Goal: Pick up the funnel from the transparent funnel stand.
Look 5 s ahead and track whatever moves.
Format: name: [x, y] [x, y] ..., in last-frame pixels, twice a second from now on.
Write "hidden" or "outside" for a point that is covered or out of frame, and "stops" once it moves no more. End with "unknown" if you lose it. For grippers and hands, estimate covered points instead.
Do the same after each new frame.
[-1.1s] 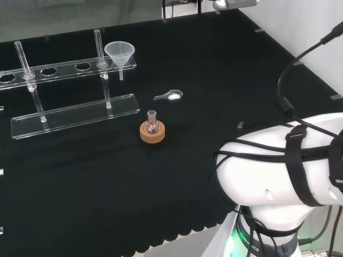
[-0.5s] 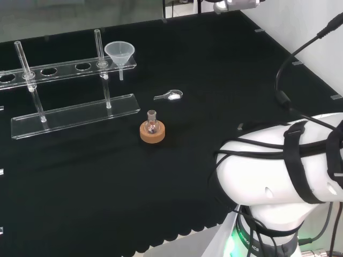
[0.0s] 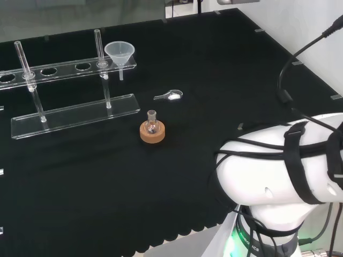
robot's hand: outside outside outside outside outside [122, 7] [113, 23] [106, 32] [106, 39] [103, 45] [107, 48]

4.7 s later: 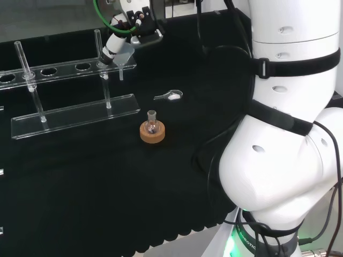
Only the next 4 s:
translucent plastic funnel: [120, 56] [120, 56] [120, 56] [120, 56] [120, 56] [120, 56] [120, 57] [119, 60] [118, 43]
robot's hand: [103, 47] [107, 48] [106, 51] [108, 51] [114, 53] [113, 54] [111, 53] [113, 60] [112, 44]

